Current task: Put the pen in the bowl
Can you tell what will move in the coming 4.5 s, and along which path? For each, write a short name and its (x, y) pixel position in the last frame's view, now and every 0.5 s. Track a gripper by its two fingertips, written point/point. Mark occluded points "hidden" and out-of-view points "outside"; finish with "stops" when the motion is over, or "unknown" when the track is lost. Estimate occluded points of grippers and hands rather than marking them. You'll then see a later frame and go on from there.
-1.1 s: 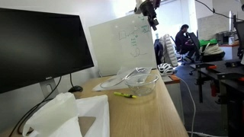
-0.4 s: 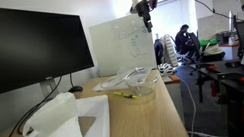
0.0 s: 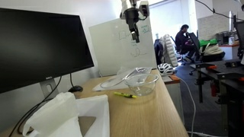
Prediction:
yellow highlighter pen: (125, 95) (125, 95) (125, 95) (125, 95) (125, 95) (126, 94) (121, 91) (114, 82) (114, 74) (129, 70)
gripper: (138, 43)/(135, 40) (132, 61)/(128, 62) (128, 73)/(123, 76) (125, 82)/(119, 87) (124, 91)/(121, 94) (122, 94)/(121, 95) (120, 92)/(119, 93) (111, 82)/(110, 83) (109, 72)/(108, 72) (125, 71)/(124, 71)

